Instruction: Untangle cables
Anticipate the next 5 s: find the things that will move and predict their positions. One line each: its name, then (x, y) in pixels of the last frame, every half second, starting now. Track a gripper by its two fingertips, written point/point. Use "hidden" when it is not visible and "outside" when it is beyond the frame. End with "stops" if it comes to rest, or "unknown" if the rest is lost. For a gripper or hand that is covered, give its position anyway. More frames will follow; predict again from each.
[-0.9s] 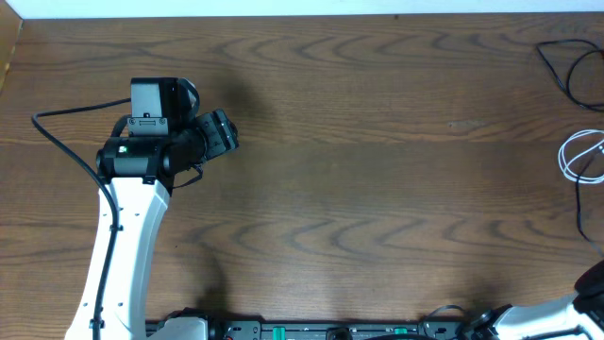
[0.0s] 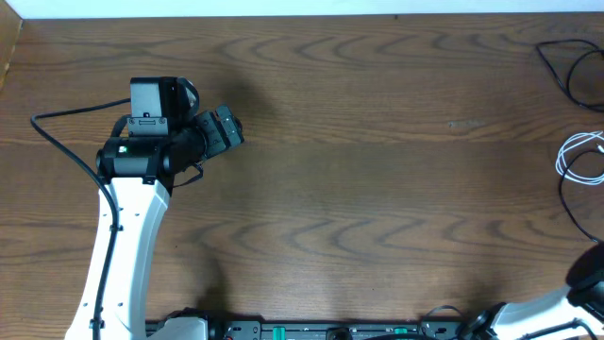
robot's left gripper: (198, 142)/(240, 123) (198, 142)/(240, 124) (198, 142)/(240, 124) (198, 142)/(240, 124) (198, 142)/(240, 123) (198, 142)/(240, 123) (198, 142)/(240, 124) (198, 142)/(240, 124) (198, 142)/(240, 124) (185, 137)/(229, 120) (168, 154)/(220, 153)
robot's right gripper: outside (475, 93)/(527, 105) (458, 134)/(515, 139) (480, 107)/(545, 105) (498, 125)/(576, 108) (485, 161)/(557, 155) (461, 180)/(520, 178) (451, 190)/(504, 189) stops

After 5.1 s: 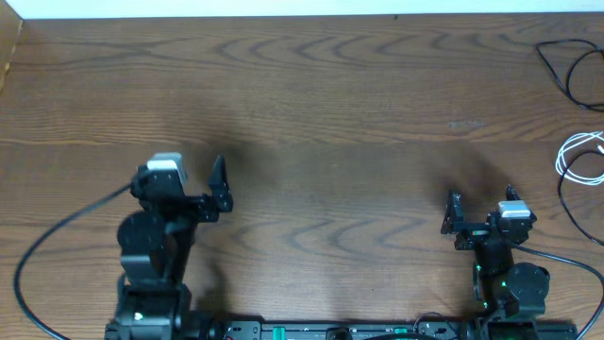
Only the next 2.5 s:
robot's left gripper: (170, 160)/(222, 159) (185, 183)/(233, 186) (183, 191)/(231, 192) stops

